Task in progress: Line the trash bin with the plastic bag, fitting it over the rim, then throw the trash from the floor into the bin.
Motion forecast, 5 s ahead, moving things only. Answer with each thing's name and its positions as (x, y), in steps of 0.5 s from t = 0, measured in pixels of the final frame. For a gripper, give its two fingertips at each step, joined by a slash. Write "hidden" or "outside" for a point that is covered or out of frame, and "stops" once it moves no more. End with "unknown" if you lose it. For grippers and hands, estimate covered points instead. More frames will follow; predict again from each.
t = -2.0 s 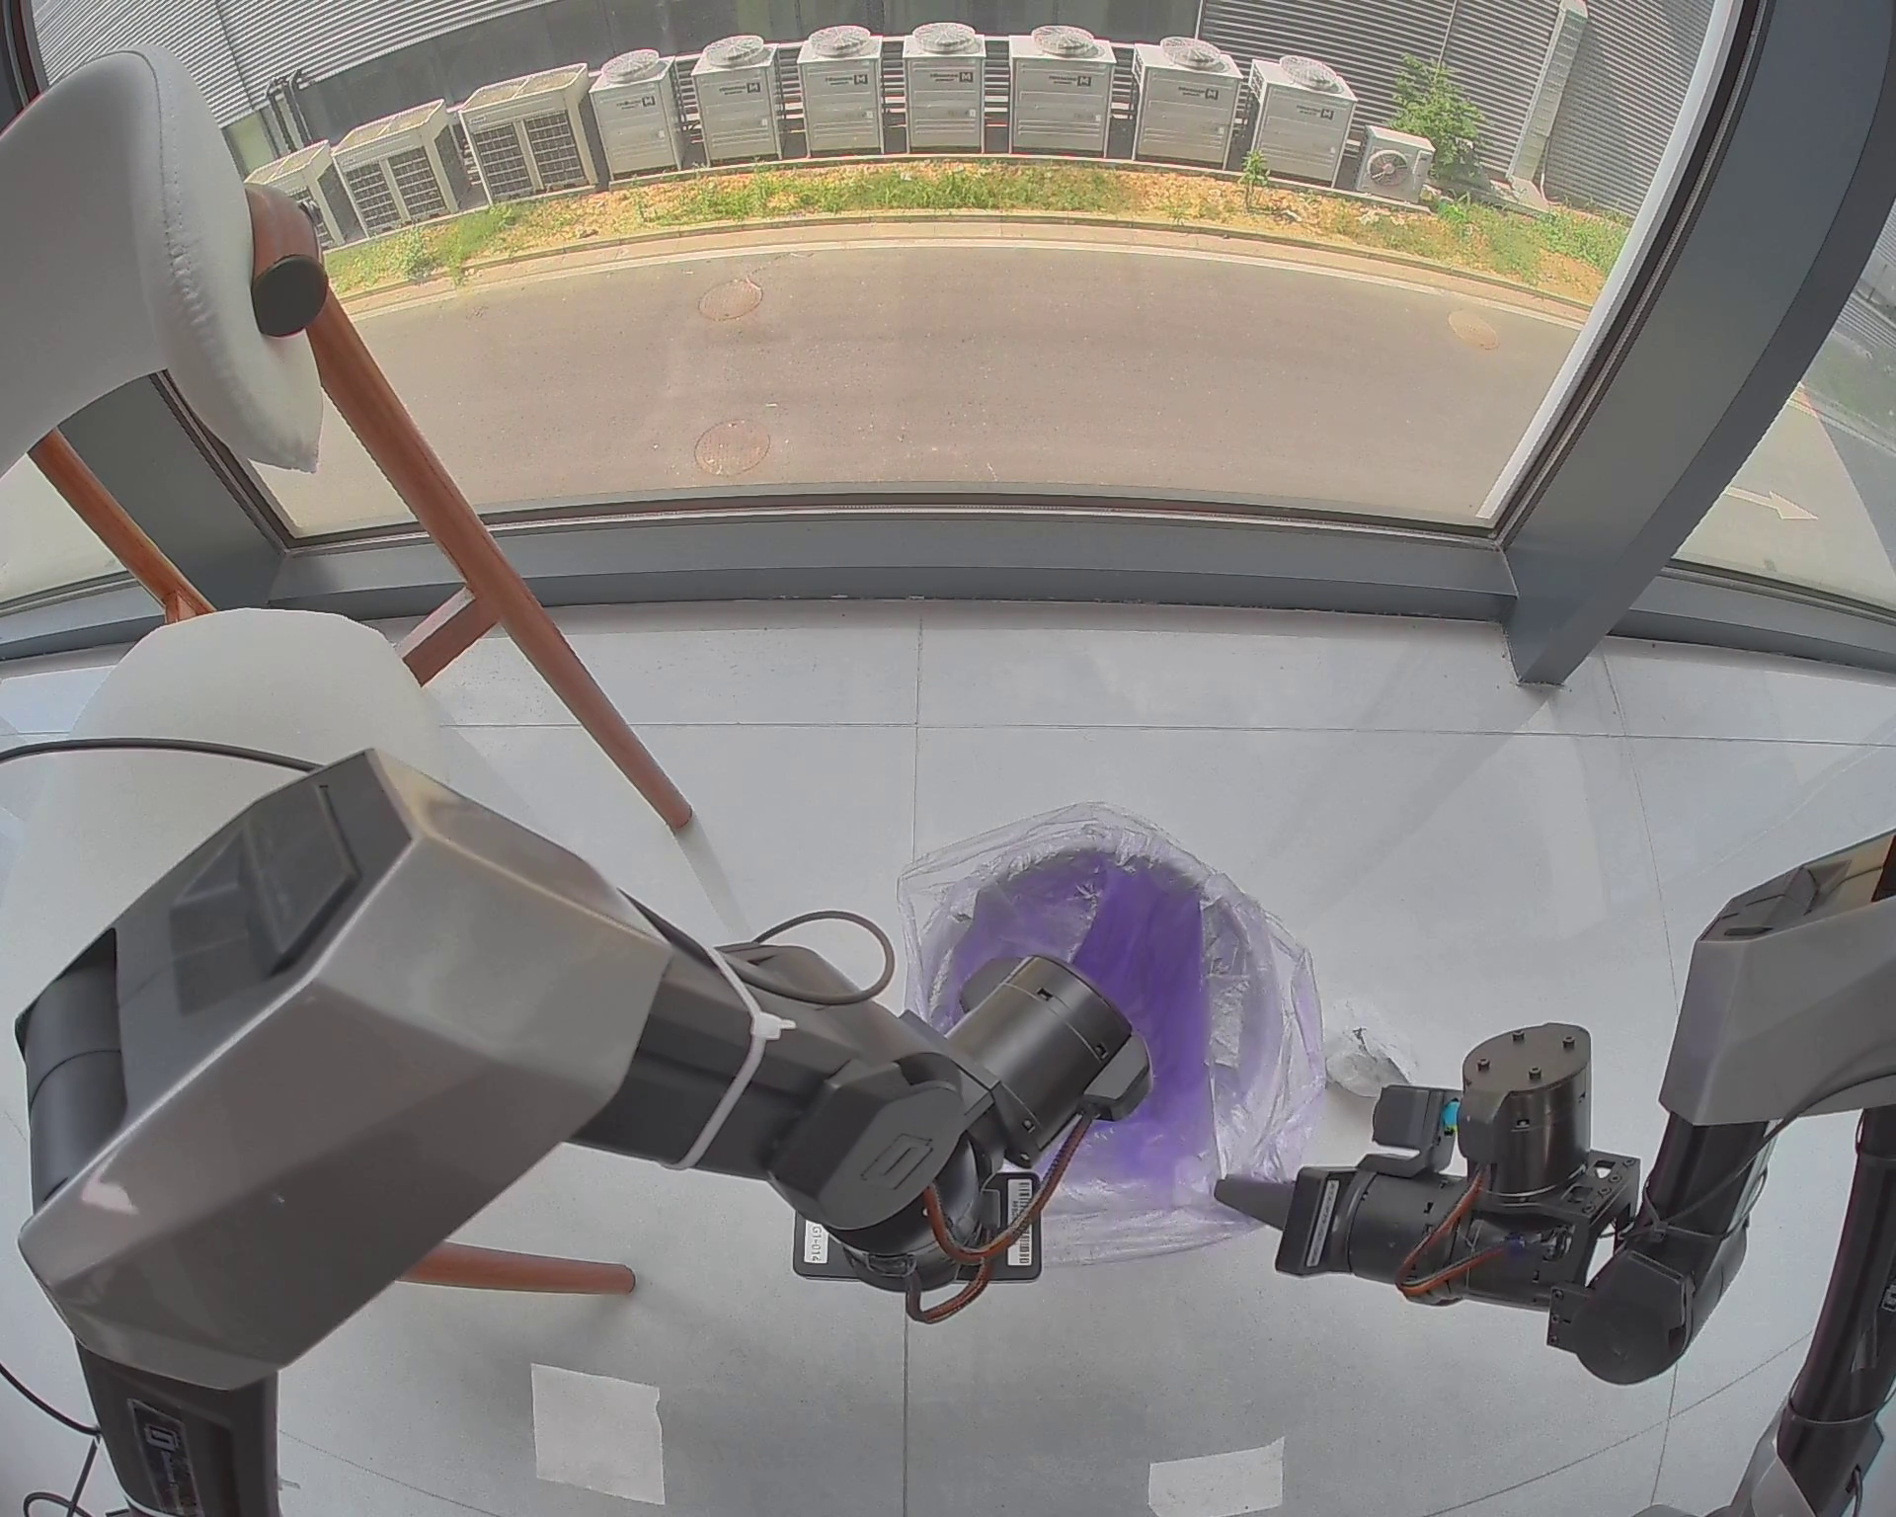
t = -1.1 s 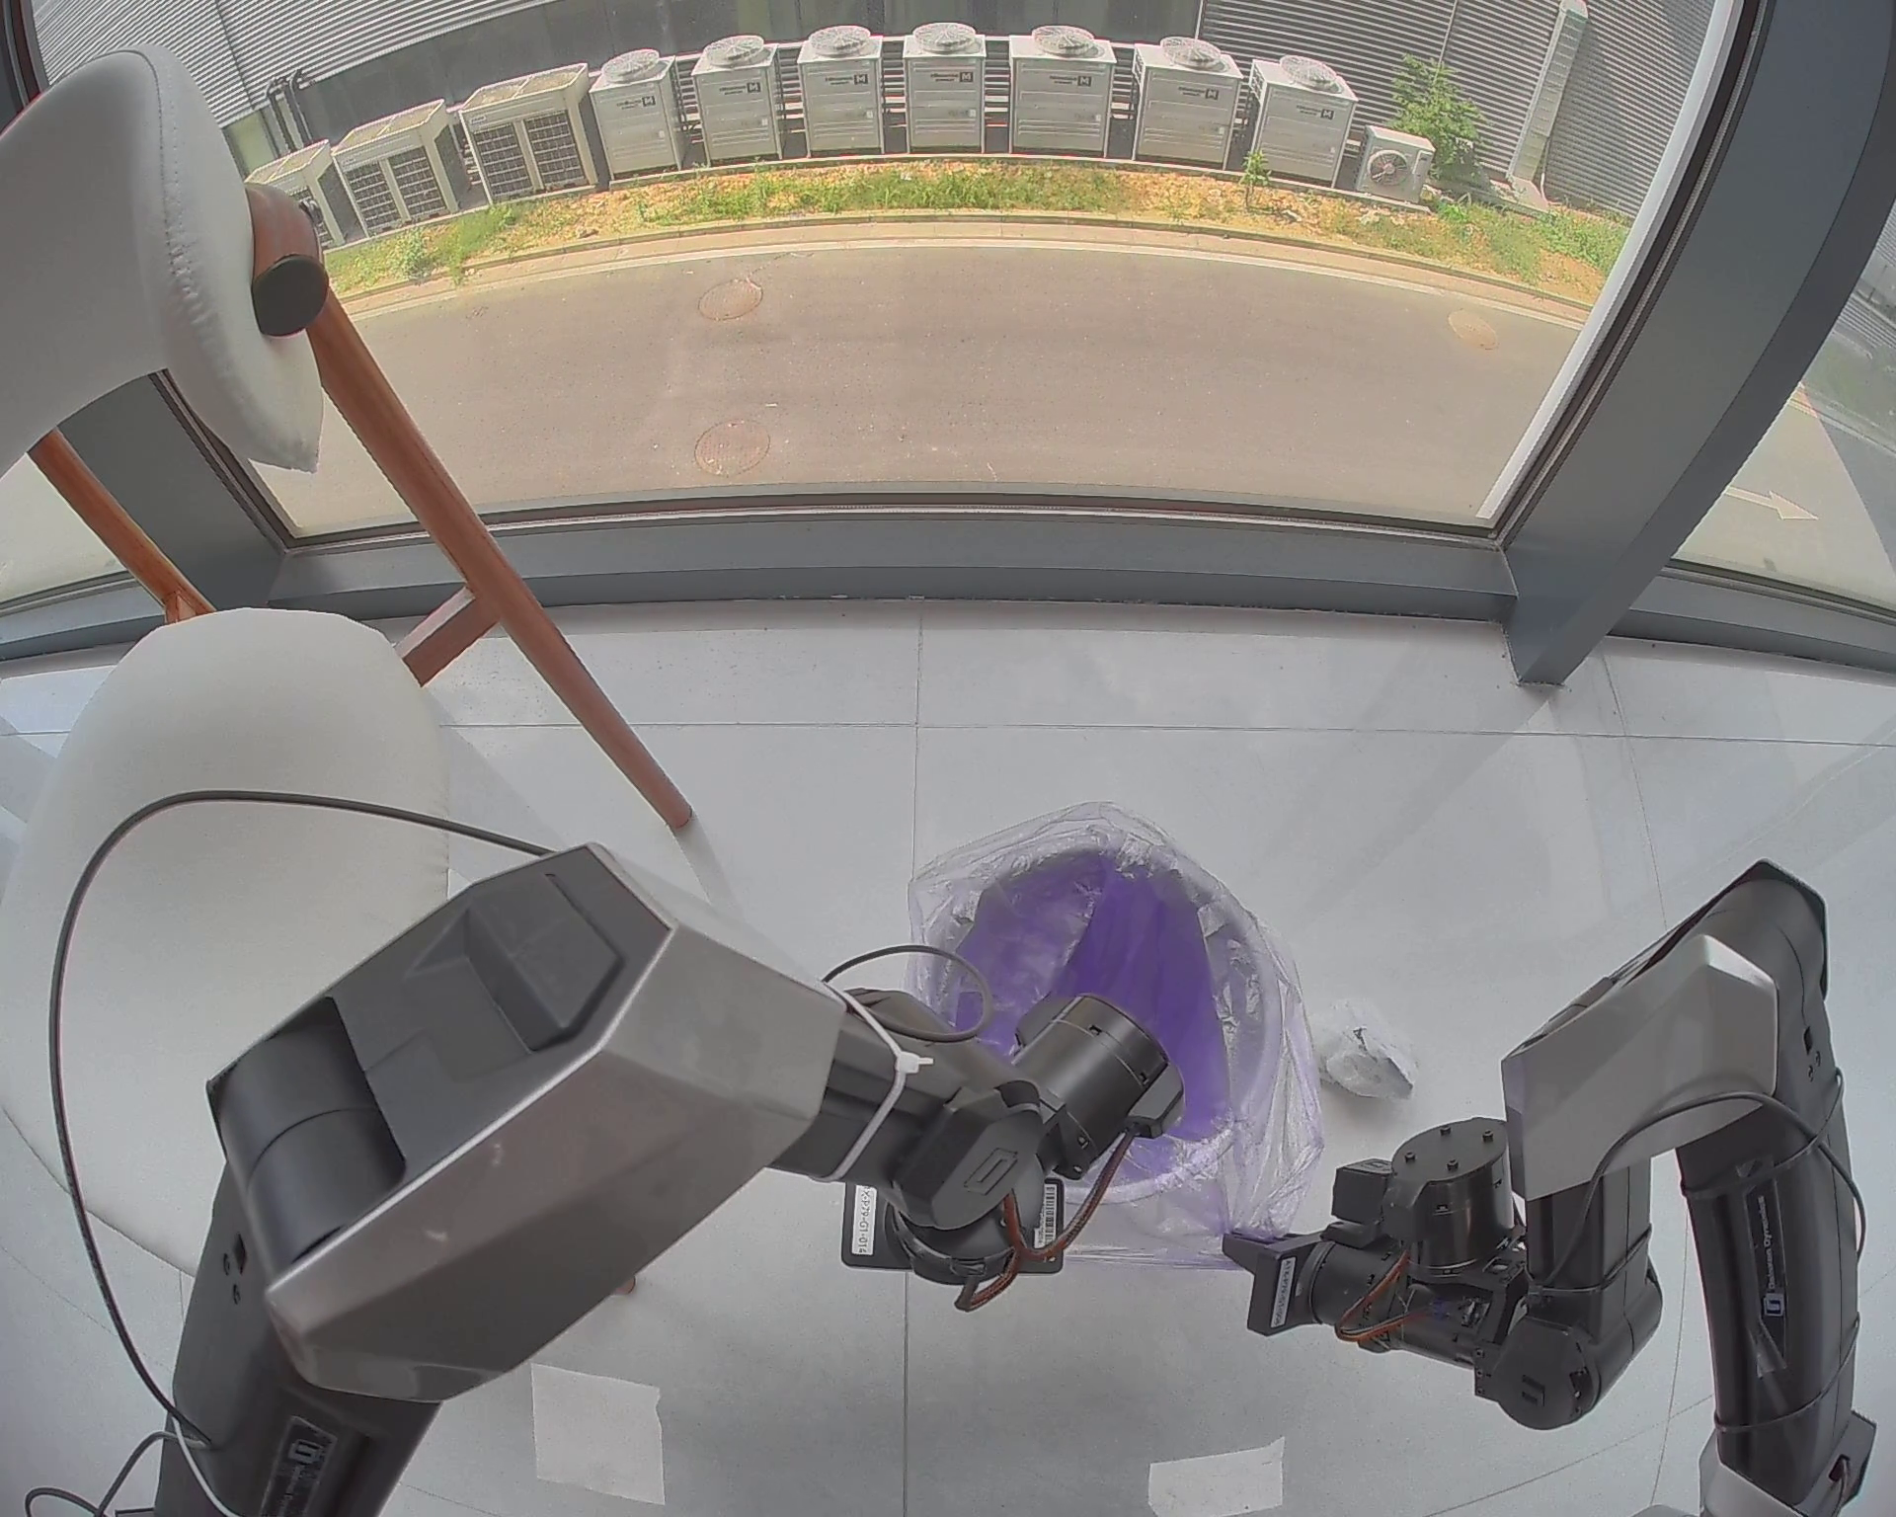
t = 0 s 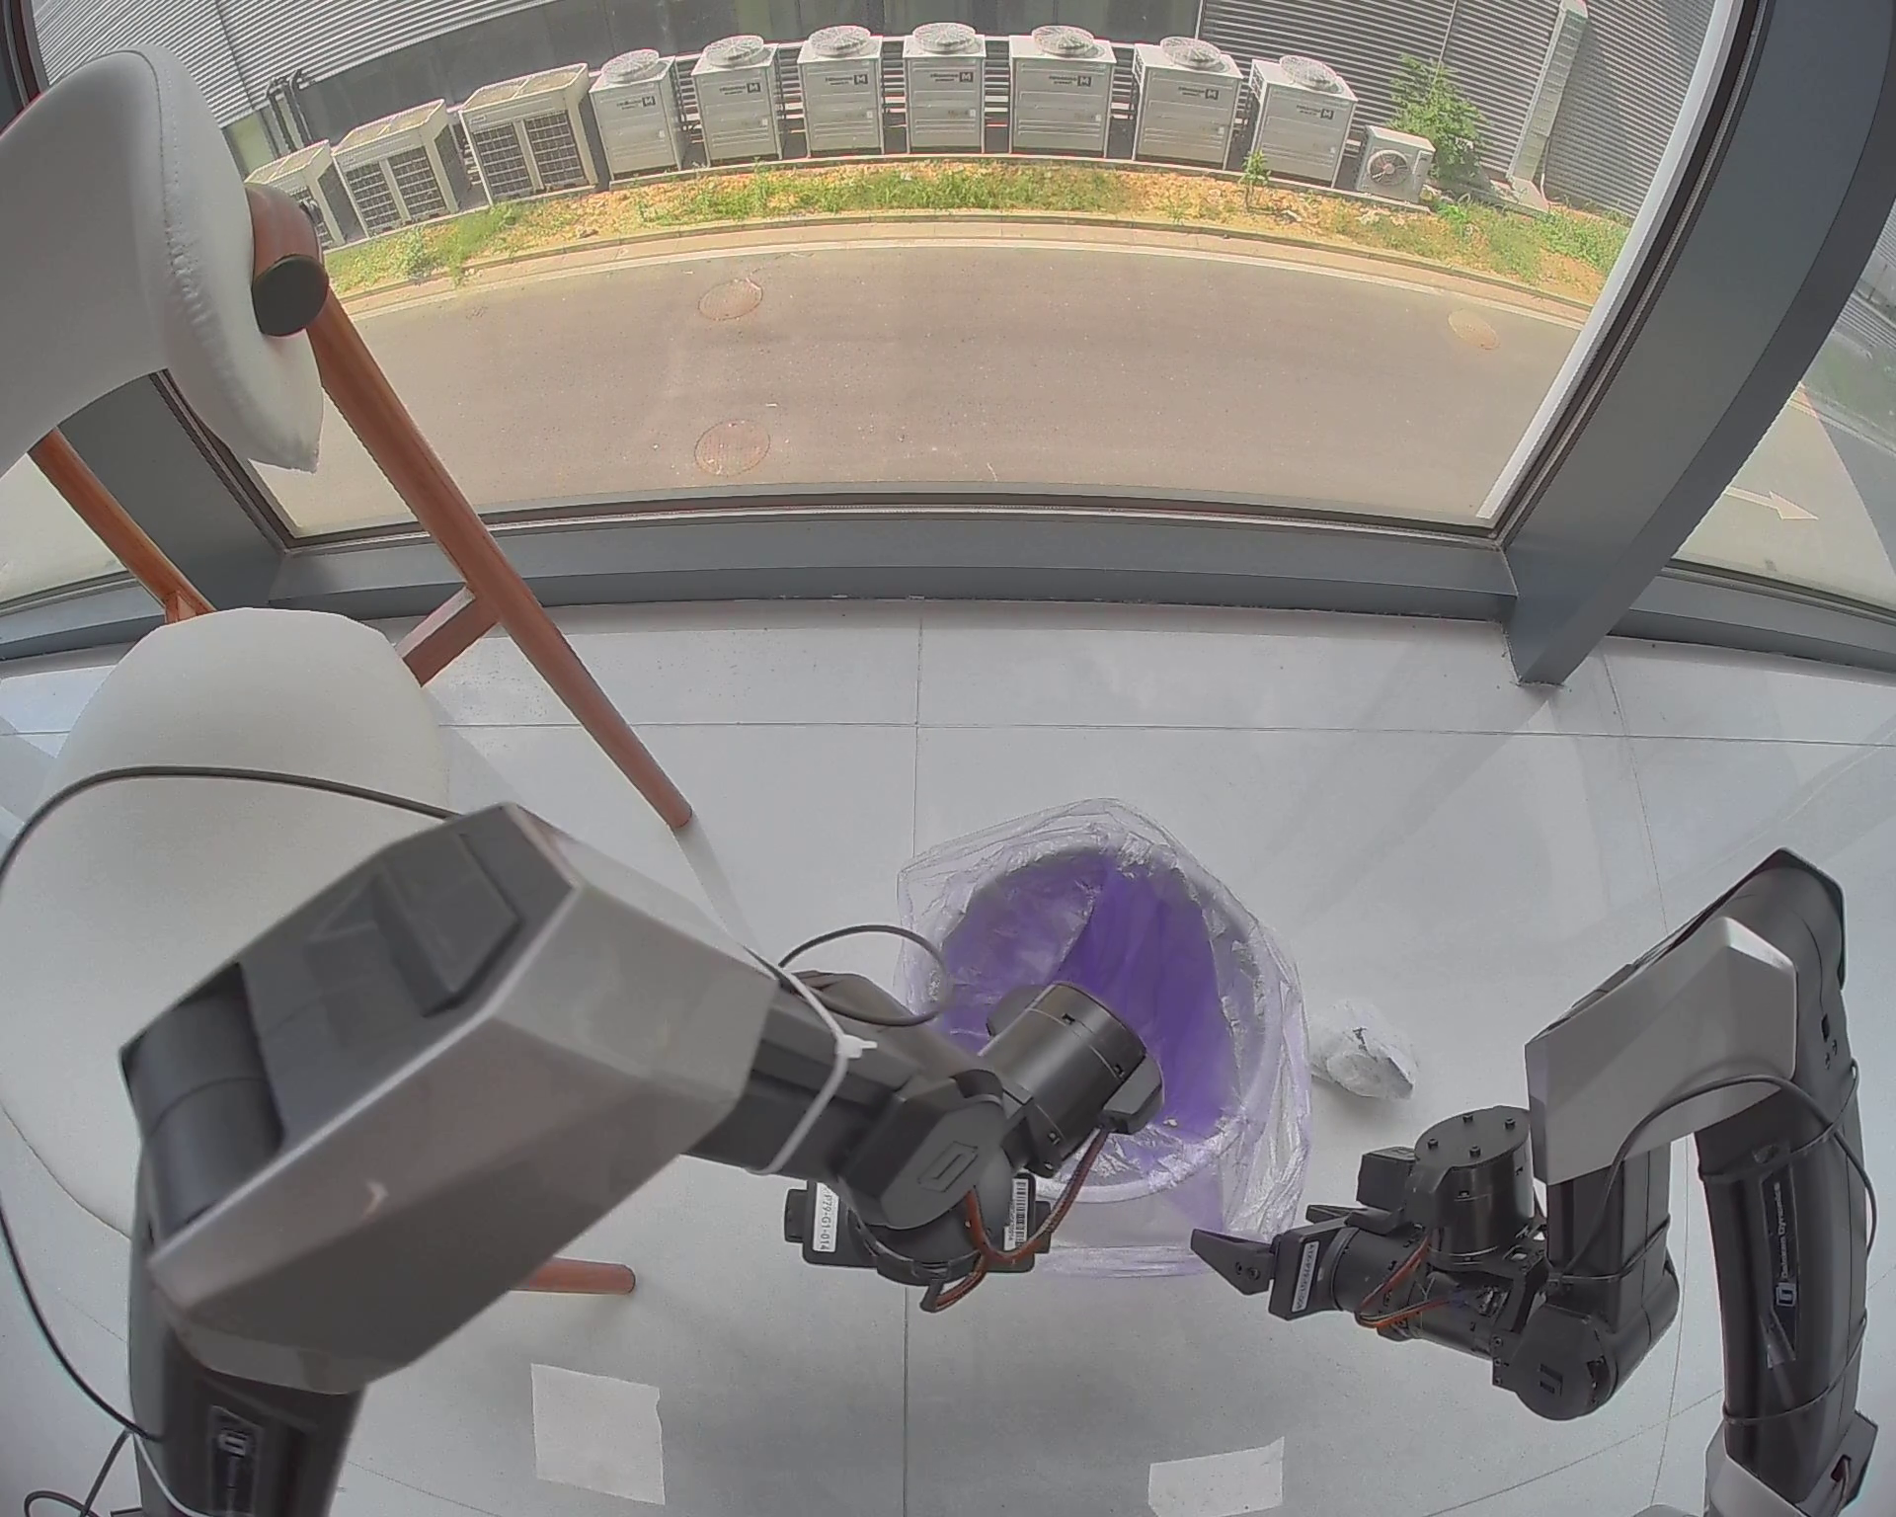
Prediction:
robot's left gripper: (830, 1230)/(998, 1238) (777, 1080)/(958, 1065) (864, 1028)/(903, 1025) (877, 1015)/(895, 1013) (817, 1031)/(977, 1016) (894, 1016)/(902, 1015) (828, 1031)/(836, 1030) (857, 1026)/(864, 1024) (778, 1005)/(924, 980) (701, 1027)/(862, 1006) (639, 923)/(818, 882)
robot's right gripper: (1204, 1242)/(1316, 1220) (1238, 1119)/(1343, 1126) (1290, 1056)/(1390, 1073) (1295, 1052)/(1396, 1070) (1301, 1080)/(1403, 1095) (1297, 1084)/(1400, 1098) (1297, 1087)/(1399, 1100) (1308, 1088)/(1412, 1103) (1308, 1089)/(1412, 1104) (1317, 1090)/(1420, 1109) (1318, 994)/(1414, 1021)

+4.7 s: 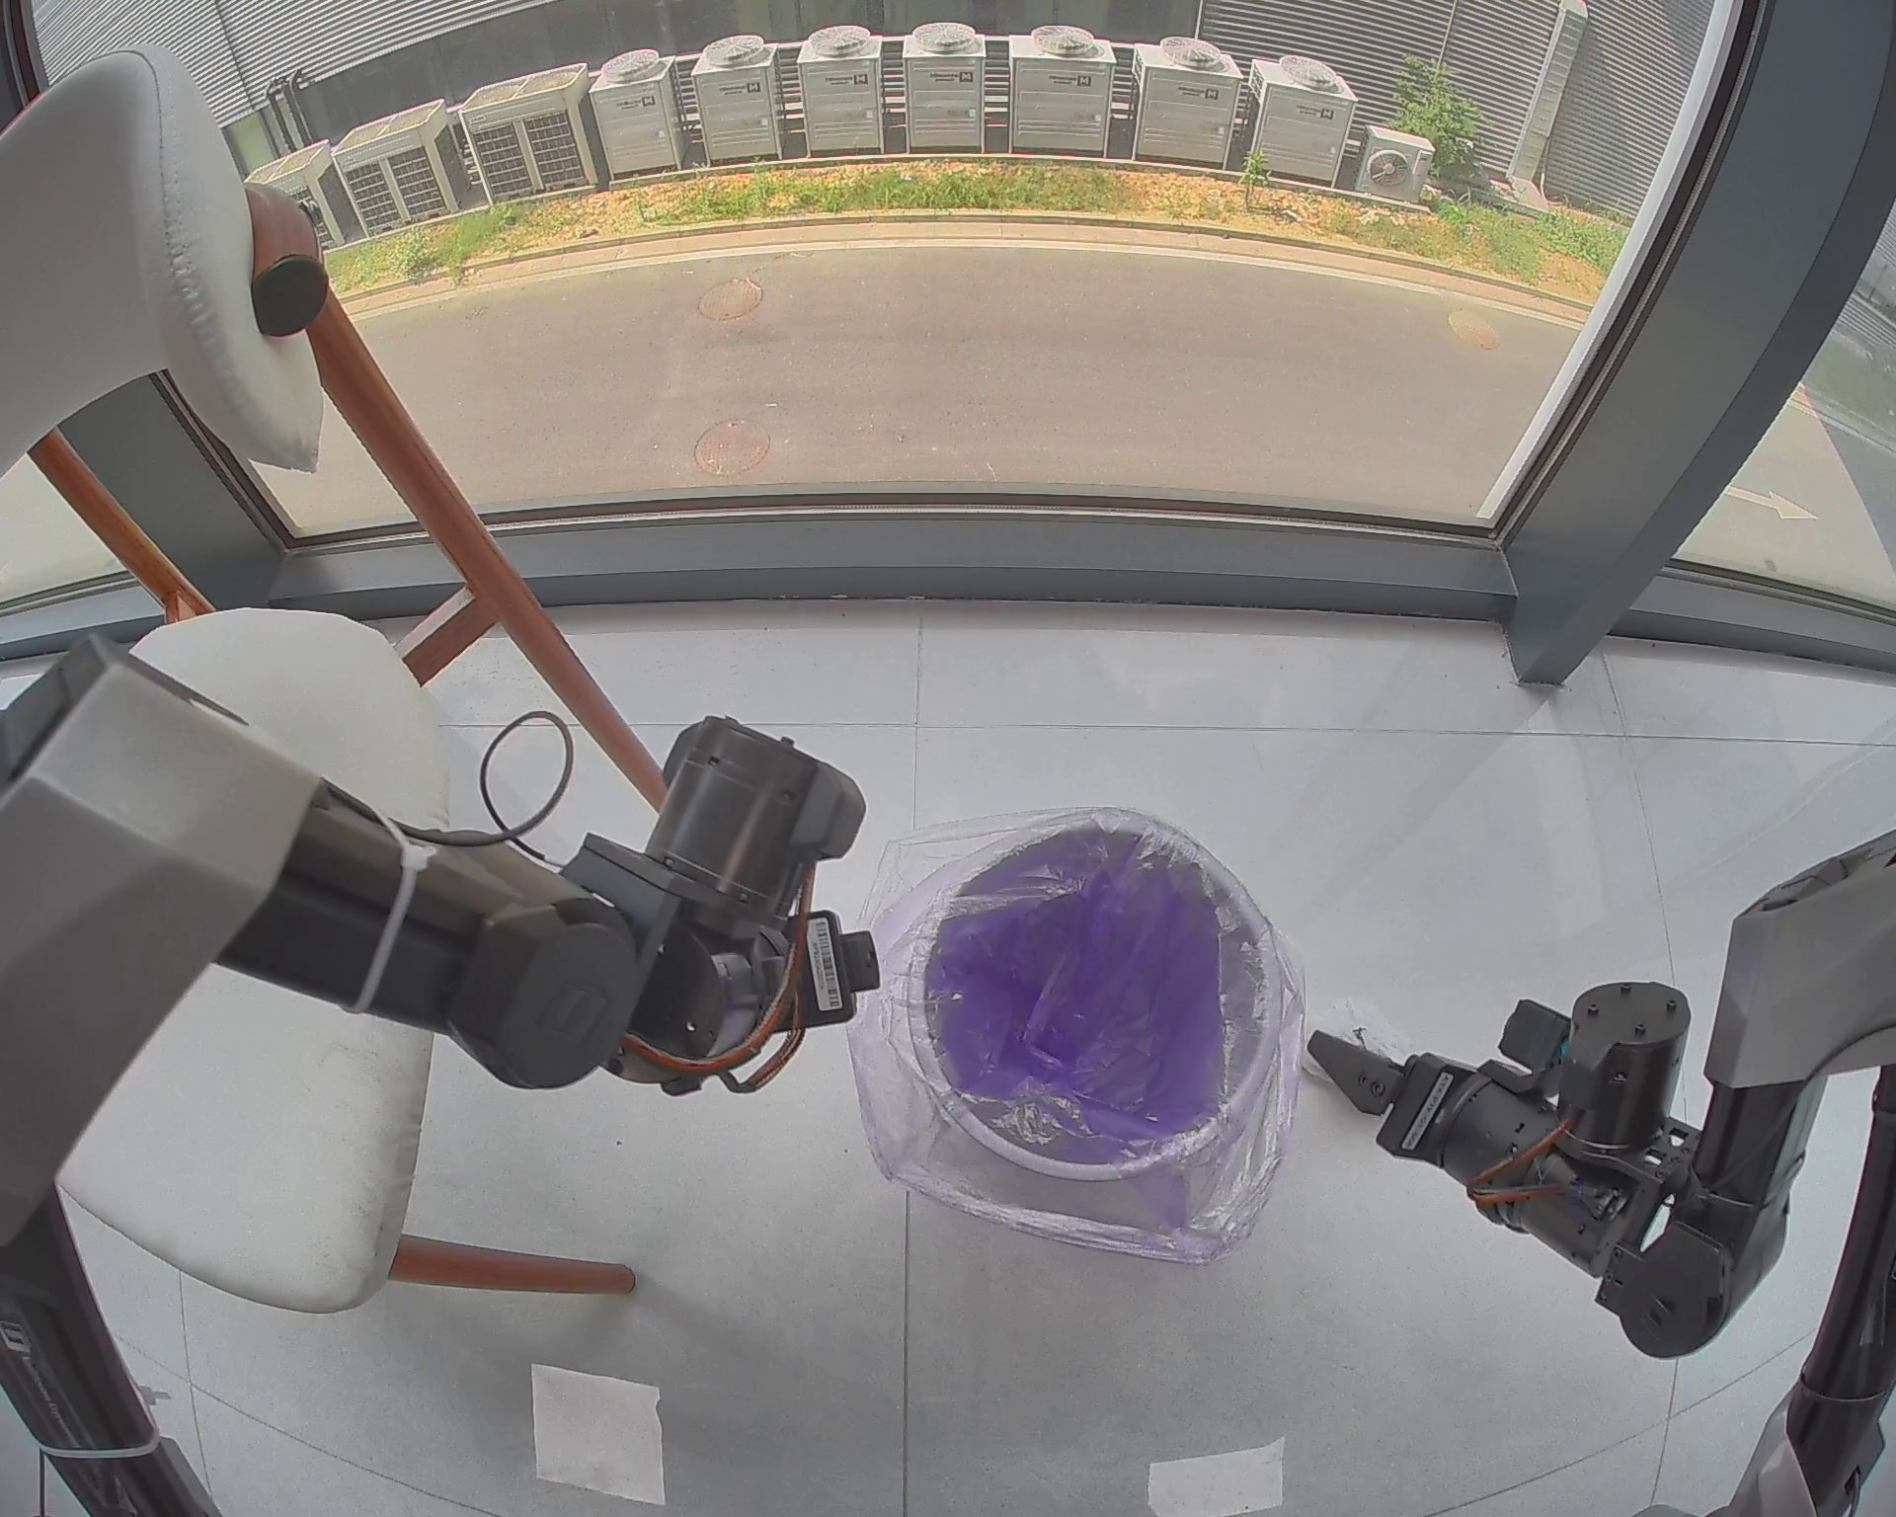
robot's left gripper: (685, 991)/(853, 964) (602, 865)/(787, 811) (530, 813)/(720, 751) (513, 852)/(707, 815) (634, 1109)/(818, 1128) (809, 1127)/(971, 1143) (833, 1169)/(980, 1200) (881, 1162)/(891, 1164) (884, 1177)/(891, 1178) (875, 1145)/(928, 1153) (773, 1134)/(927, 1163)
robot's right gripper: (1321, 1048)/(1420, 1075) (1308, 1001)/(1403, 1026) (1276, 1014)/(1377, 1017) (1296, 1004)/(1395, 985) (1319, 1099)/(1415, 1065) (1266, 1174)/(1366, 1118) (1231, 1188)/(1332, 1133) (1227, 1180)/(1333, 1131) (1222, 1190)/(1326, 1142) (1230, 1171)/(1336, 1126) (1251, 1166)/(1356, 1115)

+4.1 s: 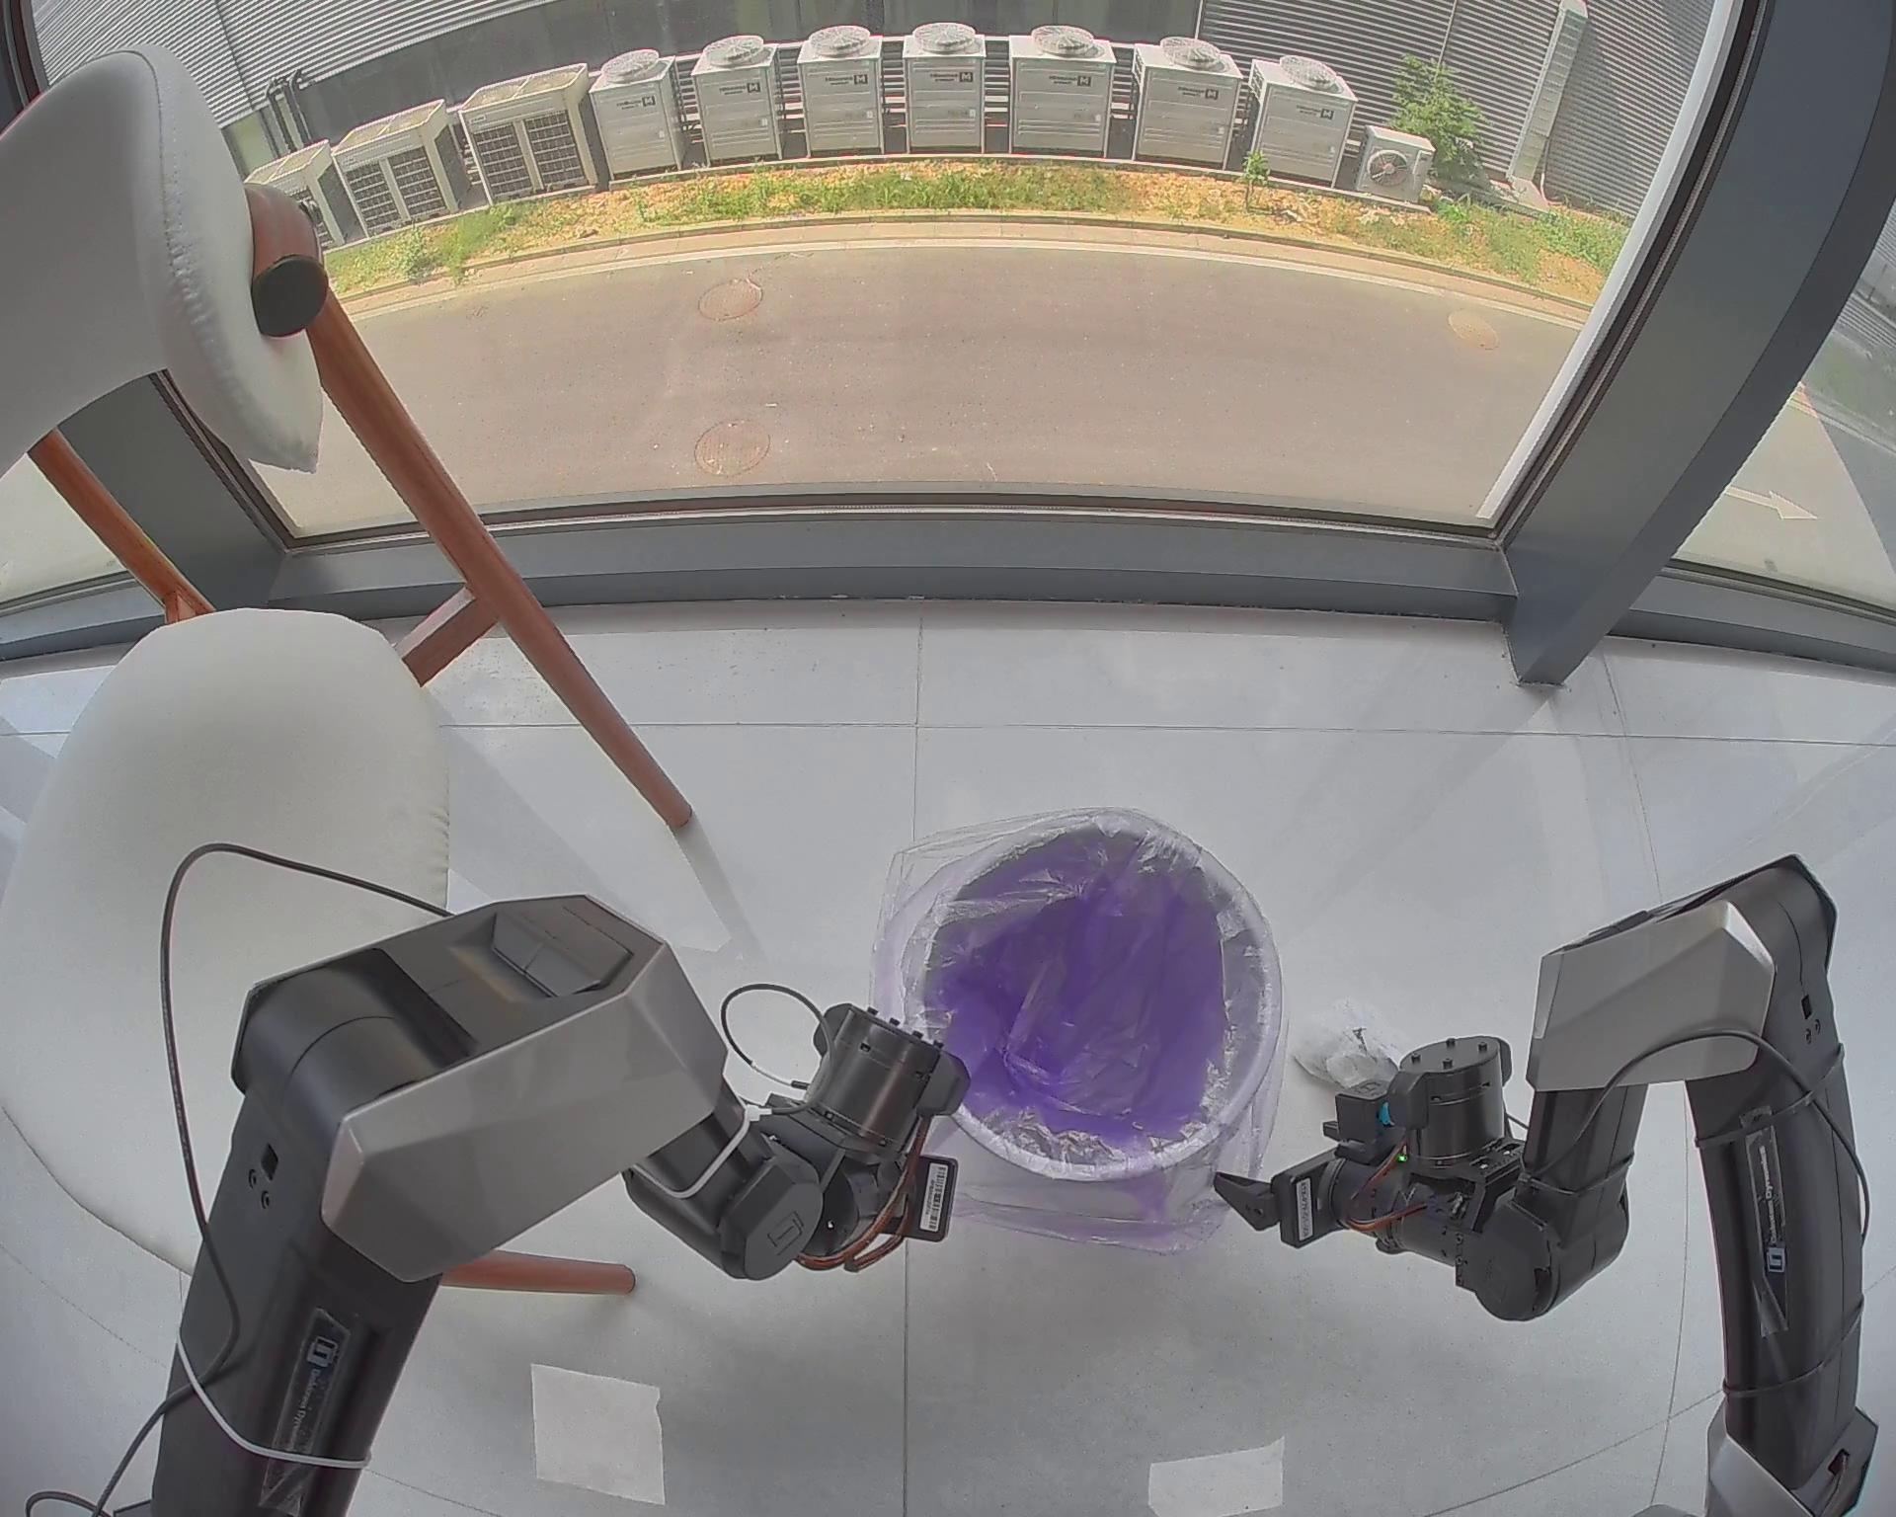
purple plastic bag: (1081, 1022) (1080, 1022) (1079, 1022) (1078, 1022) (1078, 1022) (1078, 1022) (1078, 1015) (1078, 1005) (1077, 936) (1074, 874) (1072, 862)
round white trash bin: (1090, 1007) (1090, 1007) (1090, 1007) (1090, 1007) (1090, 1007) (1090, 1007) (1091, 1000) (1093, 990) (1090, 926) (1085, 870) (1084, 859)
crumpled white trash: (1360, 1052) (1360, 1052) (1360, 1052) (1360, 1052) (1360, 1052) (1360, 1052) (1359, 1046) (1357, 1040) (1350, 987) (1343, 942) (1342, 933)
robot's left gripper: (884, 1176)/(891, 1177) (845, 1149)/(950, 1165) (753, 1113)/(915, 1143) (532, 992)/(715, 1012) (371, 918)/(530, 903) (331, 906)/(485, 885) (330, 908)/(486, 894) (327, 904)/(477, 892) (377, 936)/(527, 940) (662, 1026)/(809, 996) (867, 1070)/(996, 1025)
robot's right gripper: (1225, 1183)/(1331, 1137) (1232, 1171)/(1338, 1126) (1257, 1161)/(1361, 1110) (1371, 1081)/(1472, 1041) (1443, 1012)/(1537, 989) (1459, 1022)/(1541, 961) (1447, 1046)/(1525, 979) (1408, 1088)/(1484, 1022) (1390, 1124)/(1473, 1062) (1281, 1051)/(1377, 1069) (1220, 1002)/(1296, 1039)

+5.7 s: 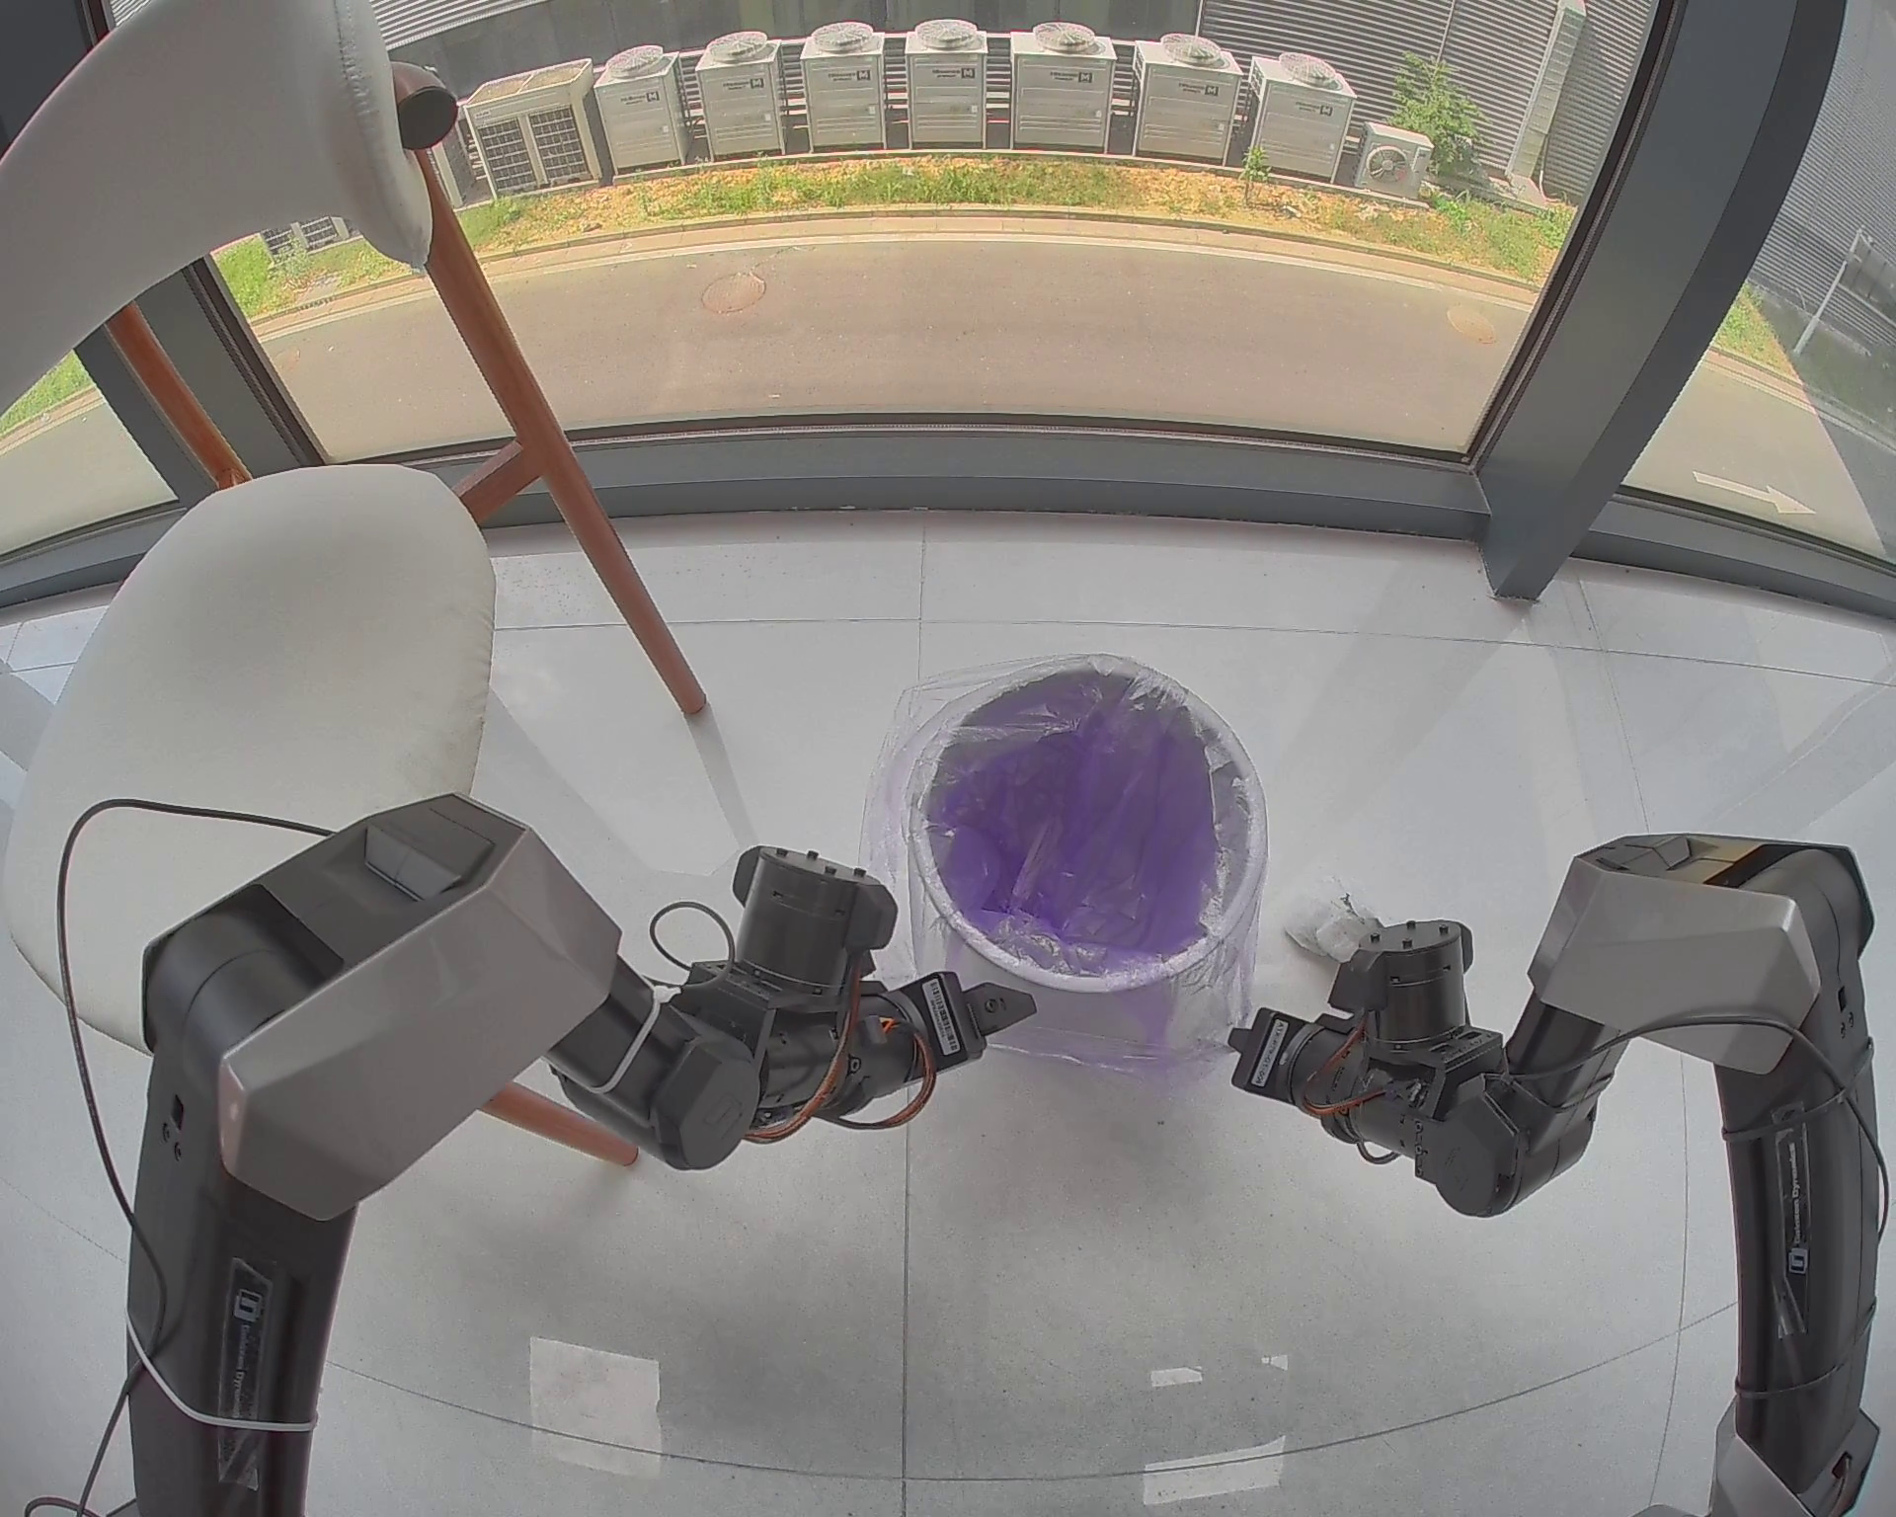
purple plastic bag: (1072, 859) (1075, 854) (1075, 851) (1075, 846) (1075, 842) (1073, 844) (1072, 847) (1075, 904) (1081, 1016) (1082, 1027) (1083, 1038)
round white trash bin: (1084, 859) (1084, 859) (1084, 859) (1084, 859) (1084, 859) (1084, 859) (1084, 859) (1087, 910) (1093, 1016) (1095, 1026) (1097, 1036)
crumpled white trash: (1342, 933) (1342, 933) (1342, 933) (1342, 933) (1342, 933) (1342, 933) (1342, 933) (1348, 981) (1360, 1064) stops
robot's left gripper: (906, 1058)/(1024, 1010) (919, 1051)/(1033, 1002) (908, 1071)/(1021, 1025) (900, 1068)/(1016, 1019) (814, 1102)/(954, 1064) (652, 1033)/(818, 981) (600, 909)/(759, 834) (594, 791)/(761, 740) (789, 804)/(961, 753) (906, 792)/(1078, 750) (805, 819)/(984, 775)
robot's right gripper: (1239, 1041)/(1245, 1043) (1222, 1018)/(1228, 1020) (1220, 1034)/(1227, 1035) (1223, 1012)/(1229, 1014) (1237, 985)/(1243, 987) (1198, 995)/(1302, 1005) (1291, 969)/(1393, 971) (1328, 887)/(1425, 891) (1334, 857)/(1431, 863) (1391, 879)/(1485, 890) (1457, 985)/(1545, 968)

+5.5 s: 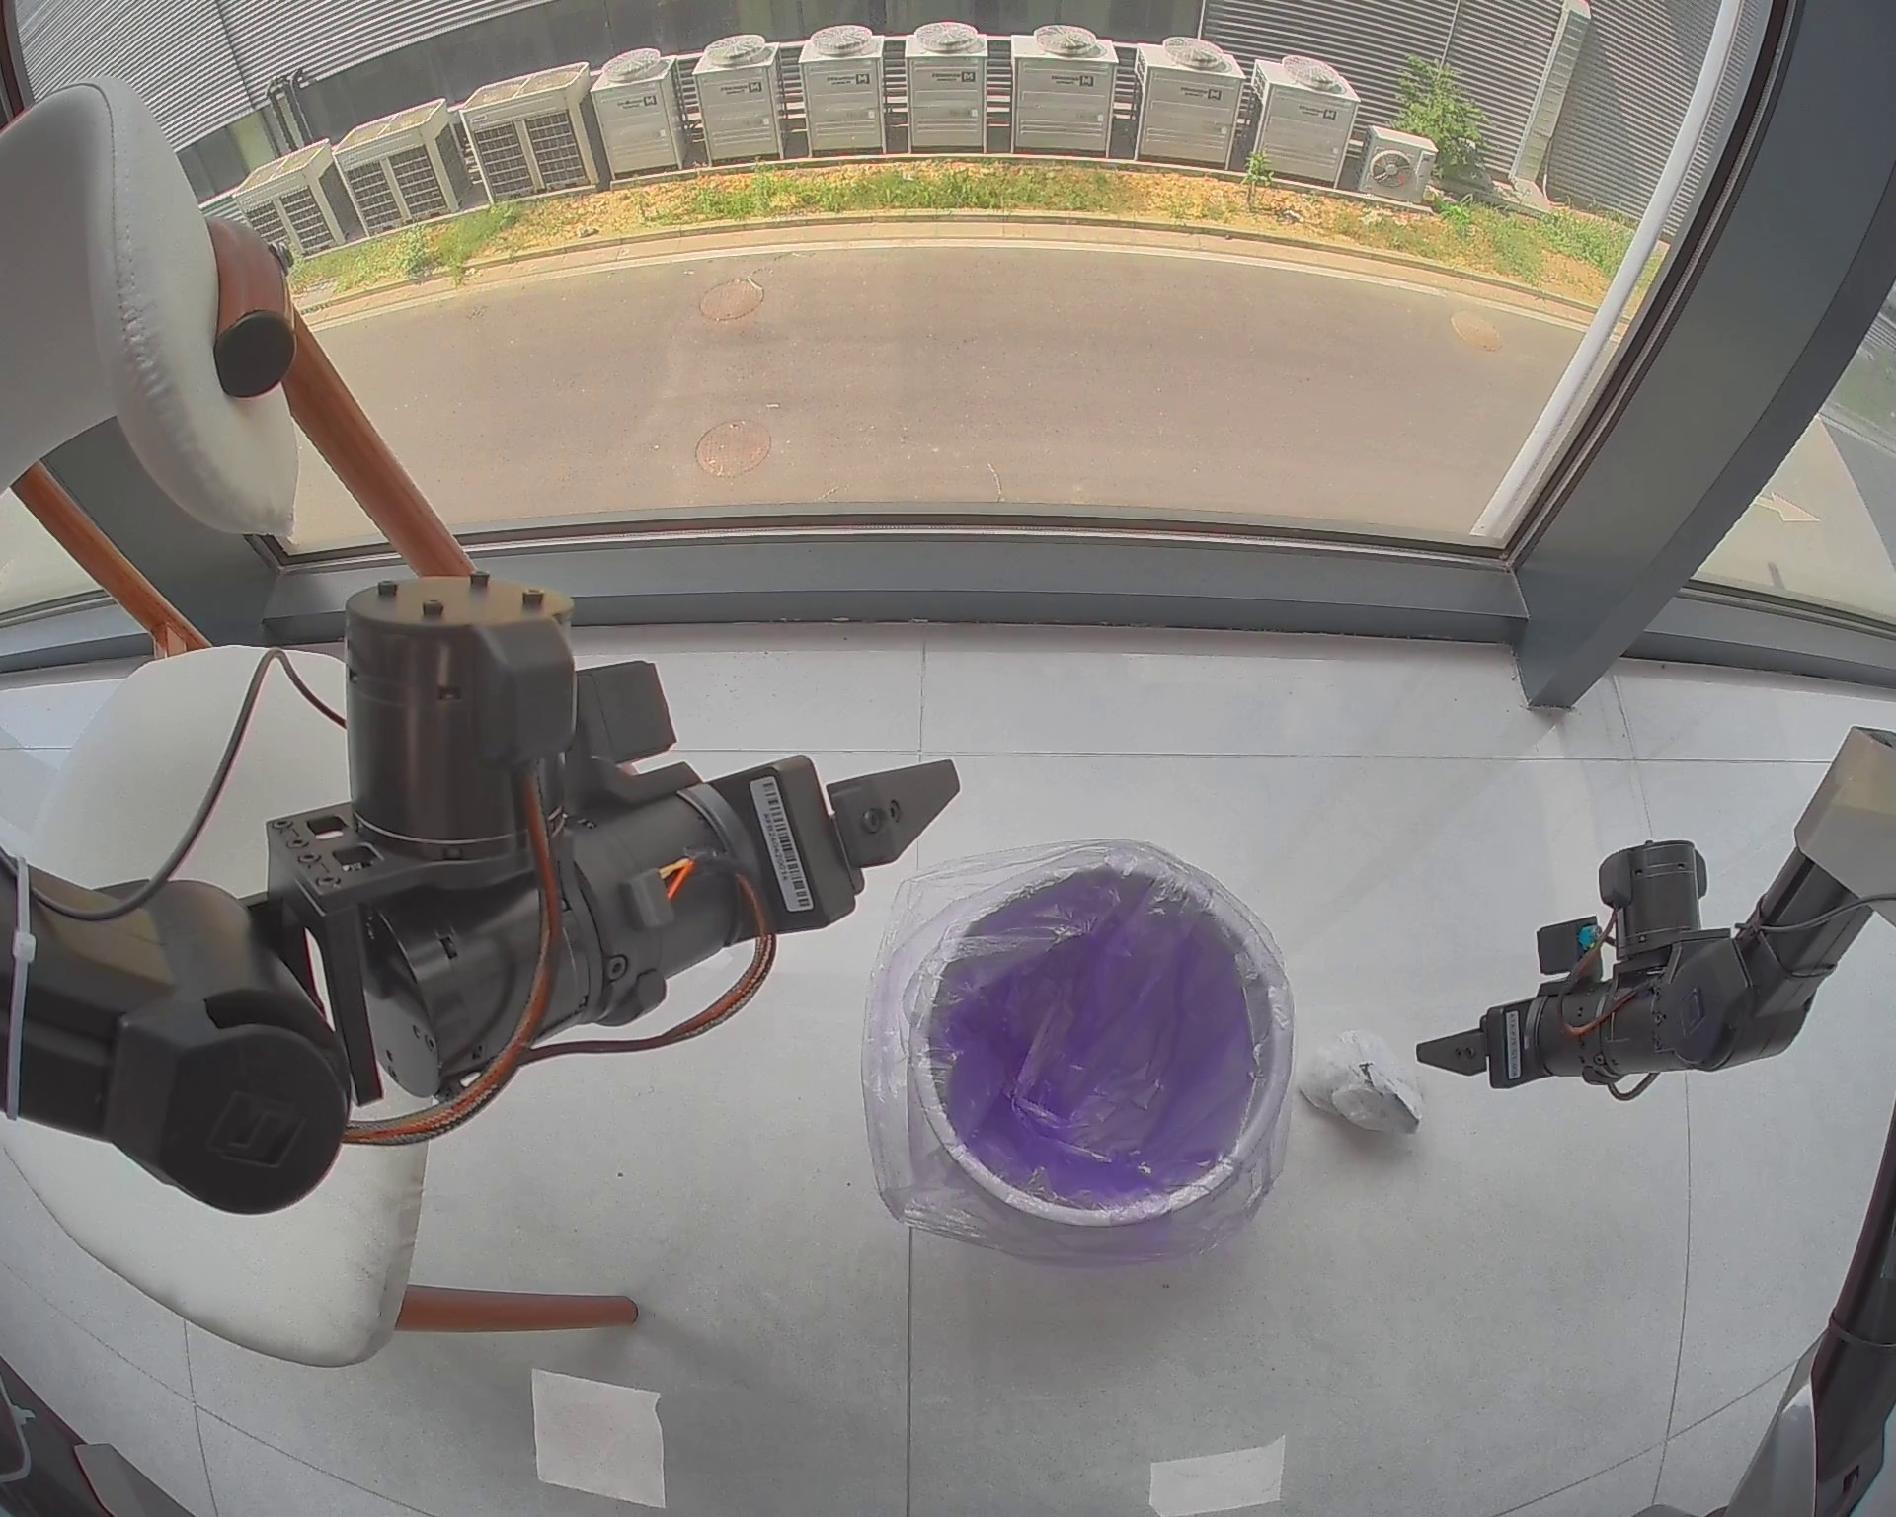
purple plastic bag: (1084, 1049) (1081, 1012) (1077, 976) (1075, 948) stops
round white trash bin: (1099, 1046) (1095, 1009) (1092, 973) (1090, 945) stops
crumpled white trash: (1363, 1084) (1359, 1057) (1354, 1029) (1347, 1007) (1347, 1007) (1357, 1007) (1362, 995) (1359, 963) (1356, 932) (1298, 927) (1157, 964)
robot's left gripper: (763, 829)/(944, 786) (710, 795)/(878, 740) (659, 782)/(823, 720) (652, 788)/(816, 727) (650, 795)/(815, 736) (640, 804)/(803, 745) (634, 804)/(796, 746) (604, 792)/(762, 729) (593, 790)/(750, 727) (581, 789)/(736, 724) (563, 781)/(715, 713)
robot's right gripper: (1428, 1054)/(1519, 1030) (1402, 1099)/(1488, 1047) (1382, 1101)/(1464, 1051) (1372, 1051)/(1453, 1004) (1361, 1038)/(1442, 991) (1352, 1028)/(1417, 989) (1394, 978)/(1400, 974) (1480, 878)/(1486, 874) (1424, 822)/(1431, 818) (1340, 931)/(1347, 923) (1185, 1002)/(1193, 995)

